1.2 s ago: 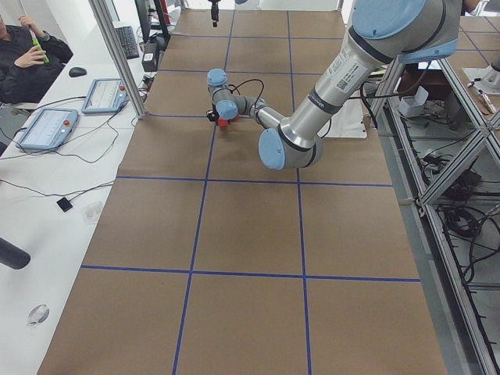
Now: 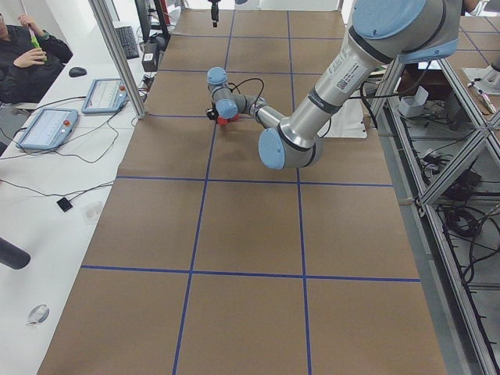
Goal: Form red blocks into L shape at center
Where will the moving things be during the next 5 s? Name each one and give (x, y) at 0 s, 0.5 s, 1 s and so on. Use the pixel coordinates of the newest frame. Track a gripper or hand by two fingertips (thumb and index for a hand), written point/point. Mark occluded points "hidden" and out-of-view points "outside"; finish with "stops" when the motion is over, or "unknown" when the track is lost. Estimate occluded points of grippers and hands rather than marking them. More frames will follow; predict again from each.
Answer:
human hand on the left: (41, 49)/(46, 52) (39, 49)/(44, 52) (37, 47)/(42, 50) (34, 45)/(39, 48) (31, 42)/(36, 46) (31, 42)/(36, 46) (32, 45)/(38, 49) (35, 56)/(40, 60) (37, 67)/(43, 71) (39, 65)/(45, 69) (42, 61)/(48, 65)
human hand on the right: (28, 27)/(22, 26) (28, 26)/(22, 25) (28, 26)/(22, 25) (28, 27)/(21, 26) (27, 28)/(21, 26) (28, 28)/(21, 27) (27, 28)/(21, 28) (31, 44)/(30, 45) (36, 62)/(43, 67) (37, 68)/(44, 73) (37, 73)/(44, 79)
robot's left gripper: (217, 122)/(227, 121) (217, 117)/(229, 117) (217, 117)/(230, 116) (211, 110)/(226, 110) (191, 108)/(210, 109) (166, 135)/(186, 137) (171, 181)/(189, 171) (172, 214)/(184, 193) (182, 240)/(192, 215) (186, 258)/(193, 230) (185, 262)/(193, 236)
robot's right gripper: (215, 27)/(217, 22) (215, 27)/(217, 22) (215, 27)/(217, 22) (215, 27)/(216, 22) (215, 26)/(216, 21) (214, 23)/(216, 18) (214, 19)/(216, 14) (220, 12)/(222, 7) (232, 9)/(233, 5) (236, 10)/(237, 4) (237, 8)/(238, 2)

